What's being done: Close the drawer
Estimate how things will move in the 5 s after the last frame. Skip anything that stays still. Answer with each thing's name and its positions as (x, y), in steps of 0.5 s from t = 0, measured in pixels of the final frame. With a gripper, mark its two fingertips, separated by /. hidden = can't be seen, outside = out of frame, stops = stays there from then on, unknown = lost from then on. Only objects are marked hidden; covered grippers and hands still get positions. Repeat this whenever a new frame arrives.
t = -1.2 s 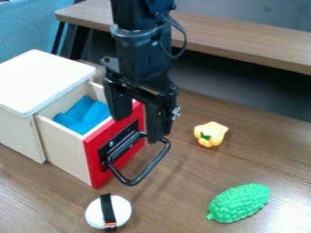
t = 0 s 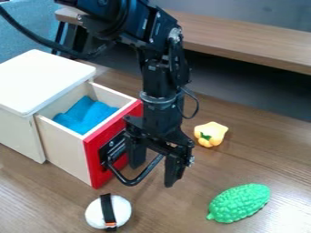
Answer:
red-fronted wooden drawer: (90, 133) (88, 132) (86, 130) (80, 127) (71, 123) (59, 116) (53, 113) (49, 111) (47, 110) (44, 108) (43, 108)
black robot gripper: (136, 167)/(170, 186) (129, 161)/(161, 179) (122, 155)/(153, 172) (113, 150)/(143, 166) (102, 146)/(132, 161) (81, 142)/(109, 155) (70, 135)/(96, 148) (63, 134)/(88, 147) (59, 136)/(83, 150) (55, 137)/(78, 152) (55, 136)/(78, 151)

